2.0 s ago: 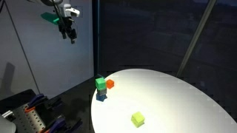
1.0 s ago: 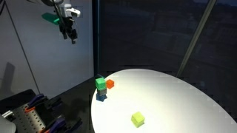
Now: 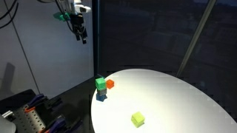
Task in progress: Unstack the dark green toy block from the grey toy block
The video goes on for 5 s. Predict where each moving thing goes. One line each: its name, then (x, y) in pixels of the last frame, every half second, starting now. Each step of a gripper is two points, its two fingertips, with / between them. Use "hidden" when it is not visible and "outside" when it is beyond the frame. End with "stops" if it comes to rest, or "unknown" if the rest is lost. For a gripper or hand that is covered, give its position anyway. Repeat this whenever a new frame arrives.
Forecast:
gripper: (84, 44)/(79, 41) (91, 42)/(86, 39) (97, 46)/(95, 43) (100, 51)/(99, 47) (103, 56)/(103, 51) (102, 62)/(102, 57) (102, 63)/(102, 58) (102, 64)/(101, 59) (102, 65)/(102, 60) (100, 70)/(99, 64) (99, 75)/(98, 68)

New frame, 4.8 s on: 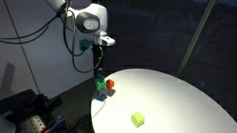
dark green toy block: (101, 84) (101, 84) (101, 84) (101, 84) (101, 84) (101, 84) (101, 84) (101, 84) (102, 81) (104, 79) (108, 82)
gripper: (99, 73)/(98, 67) (100, 77)/(98, 70) (101, 80)/(98, 73) (101, 83)/(98, 76) (101, 85)/(98, 78) (101, 86)/(98, 79) (101, 87)/(98, 80) (101, 86)/(99, 82) (101, 84)/(99, 80) (103, 81)/(101, 76) (106, 85)/(106, 80)

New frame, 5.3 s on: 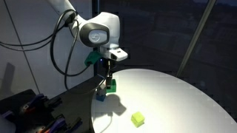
dark green toy block: (111, 86) (114, 92) (114, 98) (114, 101) (113, 104) (109, 107) stops
gripper: (109, 89)/(109, 83) (111, 94)/(112, 89) (112, 101)/(112, 95) (112, 104)/(112, 97) (111, 105)/(112, 99) (111, 106)/(112, 96) (111, 101)/(112, 91) (111, 91)/(111, 82) (107, 81)/(105, 73) (101, 74)/(98, 67) (97, 69)/(93, 63)

